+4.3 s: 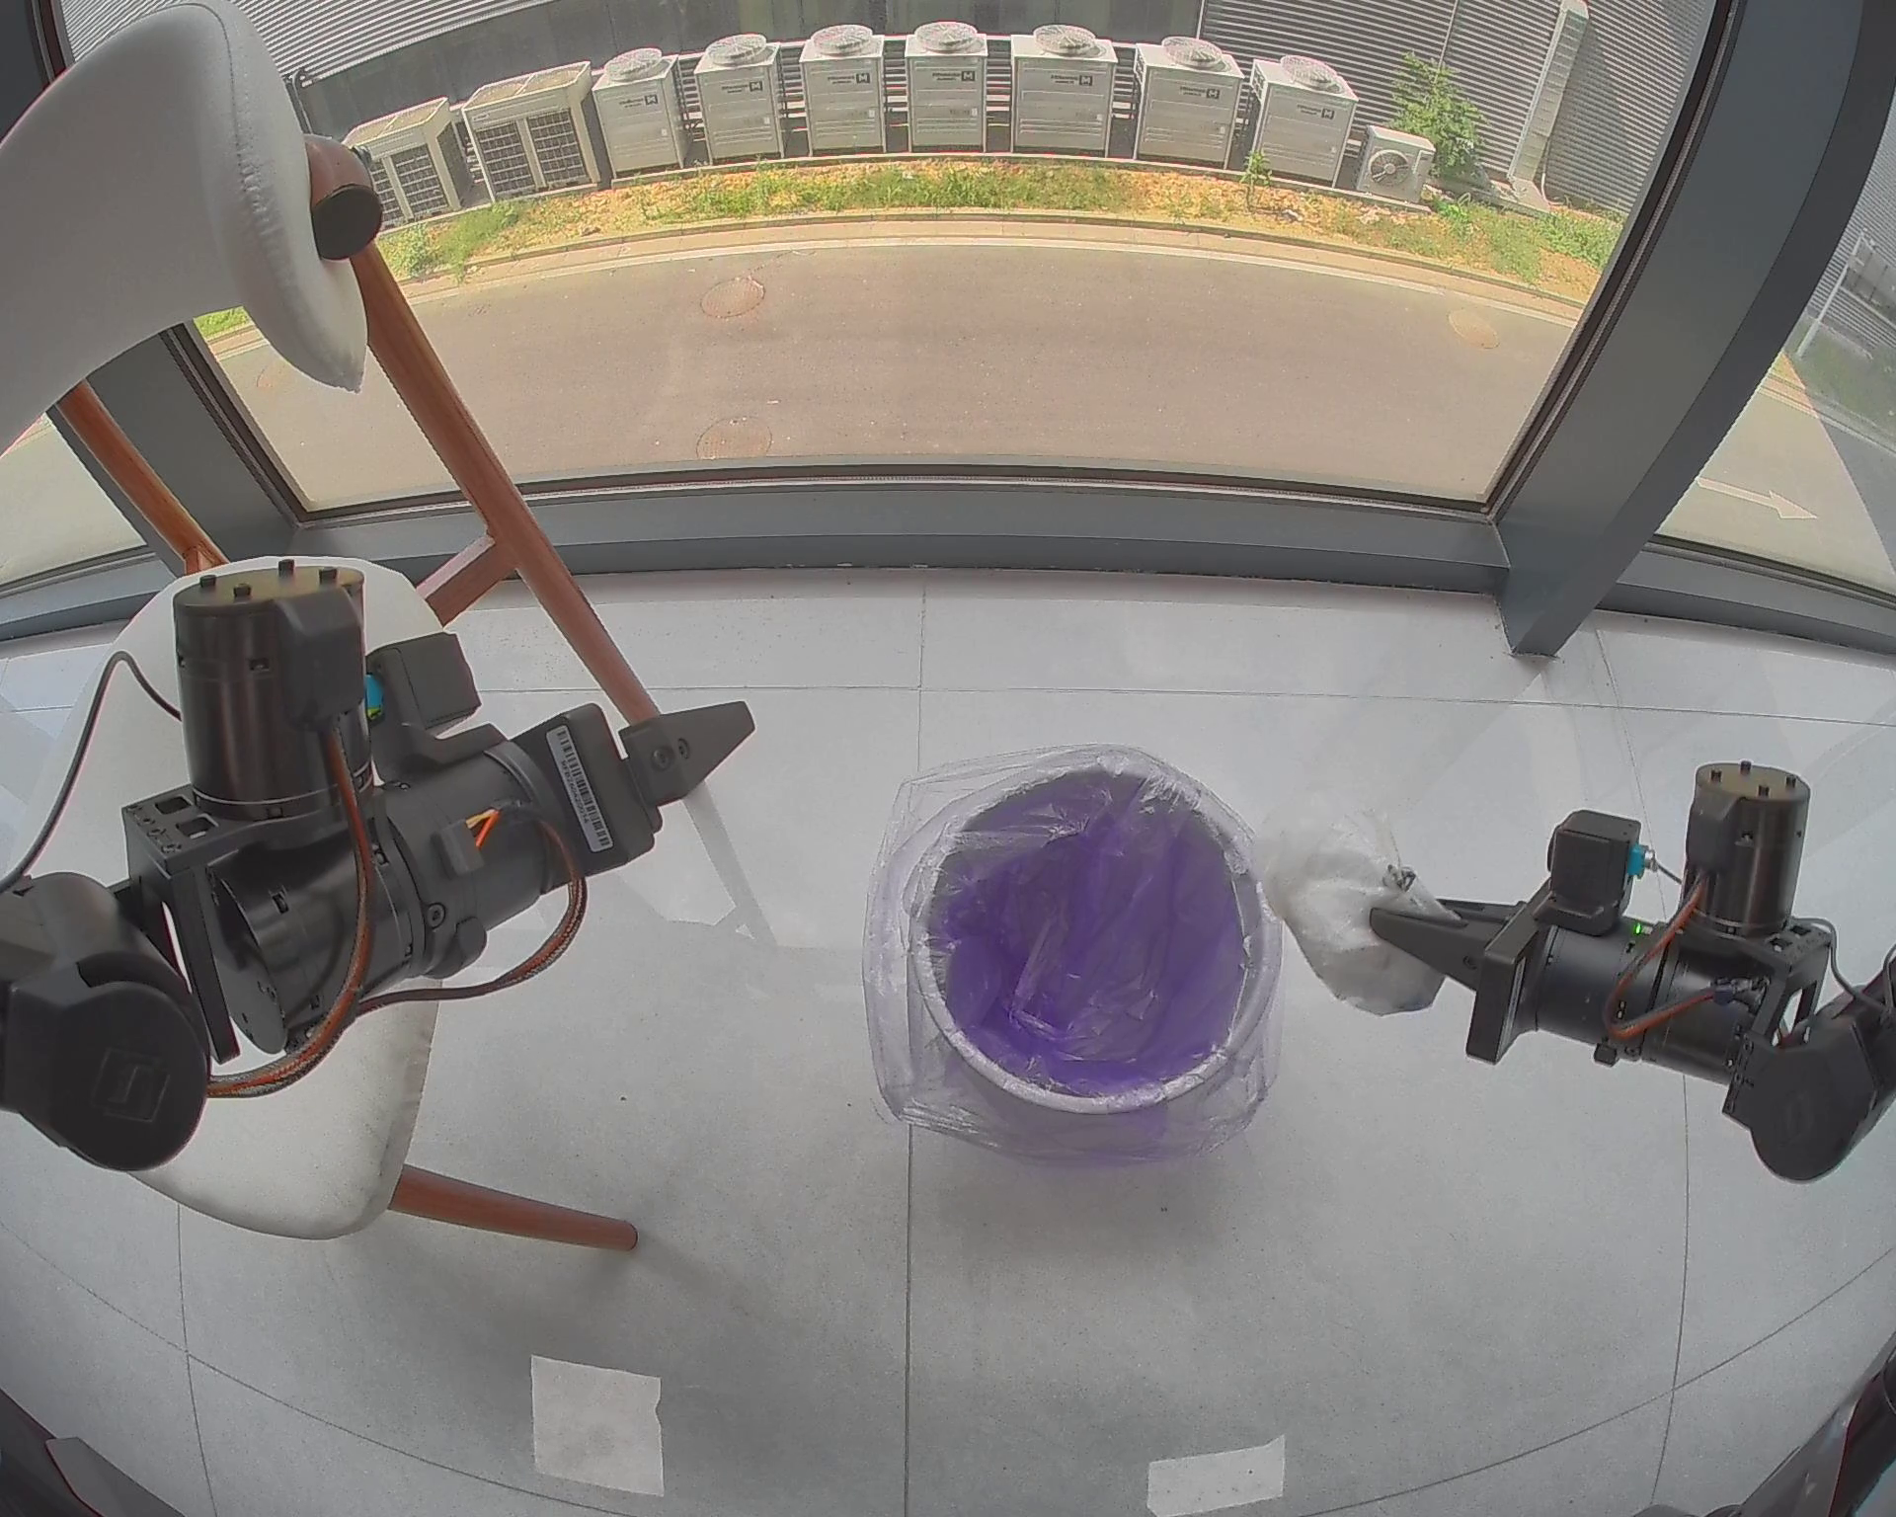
crumpled white trash: (1354, 913) (1213, 950) (1118, 962) (1097, 977) (1091, 1020) stops
robot's left gripper: (585, 790)/(741, 726) (574, 787)/(727, 721) (550, 780)/(699, 711) (547, 785)/(697, 718) (547, 784)/(696, 716) (470, 745)/(614, 674) (134, 899)/(248, 867) (76, 1167)/(188, 1204) (81, 1252)/(204, 1300) (61, 1264)/(184, 1308) (96, 1277)/(232, 1353)
robot's right gripper: (1381, 925)/(1388, 919) (1242, 973)/(1250, 965) (1149, 997)/(1157, 991) (1133, 1000)/(1141, 993) (1088, 1012)/(1183, 945) (1158, 910)/(1259, 848) (1550, 751)/(1644, 713) (1746, 1069)/(1829, 998) (1817, 1221)/outside (1781, 1274)/(1883, 1205) (1786, 1269)/(1886, 1204)

